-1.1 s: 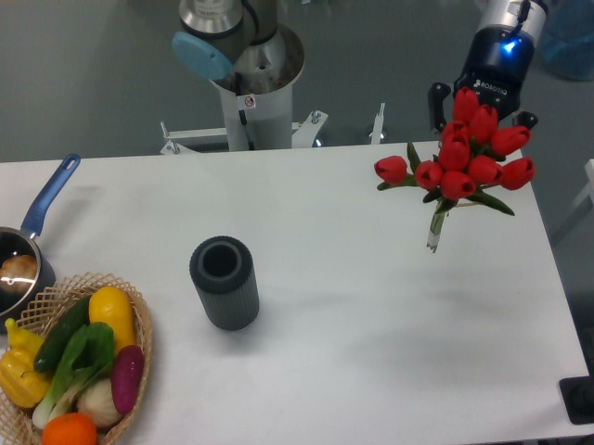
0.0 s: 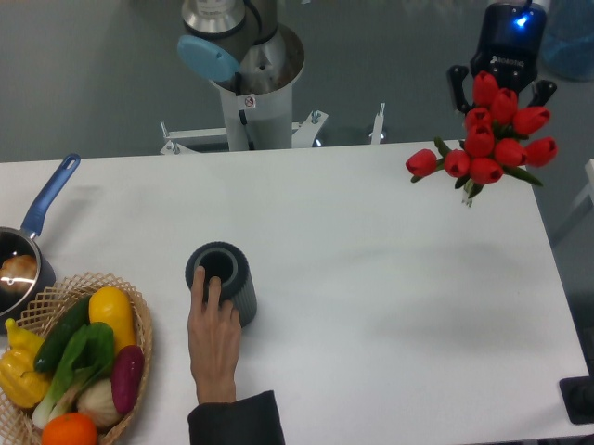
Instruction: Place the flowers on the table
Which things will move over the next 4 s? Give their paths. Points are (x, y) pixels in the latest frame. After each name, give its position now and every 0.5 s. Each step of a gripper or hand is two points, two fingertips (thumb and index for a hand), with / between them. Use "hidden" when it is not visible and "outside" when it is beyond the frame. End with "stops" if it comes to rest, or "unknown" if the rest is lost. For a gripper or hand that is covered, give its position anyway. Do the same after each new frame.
red tulip bouquet: (485, 145) (470, 157) (444, 190) (413, 233) (404, 252) (400, 267) (400, 275) stops
dark gray ribbed vase: (223, 285) (226, 310) (227, 319) stops
human hand: (195, 310)/(200, 268) (201, 335)/(204, 295) (182, 373)/(191, 343) (151, 417)/(168, 402) outside outside outside outside outside
gripper: (500, 150)/(471, 145) (499, 139)/(474, 138) (461, 179)/(439, 174) (435, 219)/(416, 212) (424, 242)/(406, 234) (420, 253)/(402, 245) (444, 254)/(397, 235) (469, 236)/(417, 222) (502, 228)/(444, 217)

